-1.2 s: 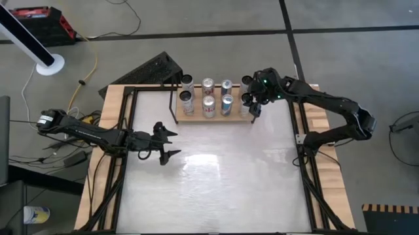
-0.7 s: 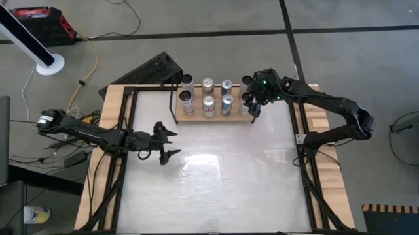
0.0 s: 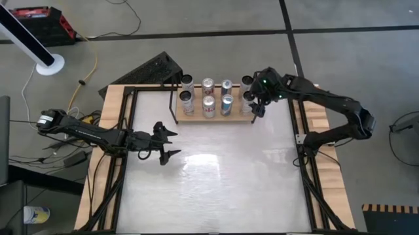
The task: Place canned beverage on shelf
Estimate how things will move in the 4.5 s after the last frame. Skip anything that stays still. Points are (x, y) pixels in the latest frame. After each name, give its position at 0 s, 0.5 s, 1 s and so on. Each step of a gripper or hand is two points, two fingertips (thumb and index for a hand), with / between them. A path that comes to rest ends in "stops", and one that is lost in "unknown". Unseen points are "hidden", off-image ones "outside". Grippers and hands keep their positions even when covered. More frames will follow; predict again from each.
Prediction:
human hand: outside outside outside outside outside outside outside outside (360, 70)/(352, 75) (373, 140)/(365, 142)
robot's left gripper: (179, 135)/(181, 150) (179, 134)/(181, 150) (170, 131)/(170, 148) (169, 134)/(169, 149) (164, 137)/(162, 149) (165, 141)/(163, 151) (164, 146)/(164, 146) stops
robot's right gripper: (248, 106)/(254, 93) (244, 113)/(248, 99) (251, 142)/(250, 126) (253, 149)/(251, 135) (256, 140)/(256, 133) (255, 138)/(255, 137) stops

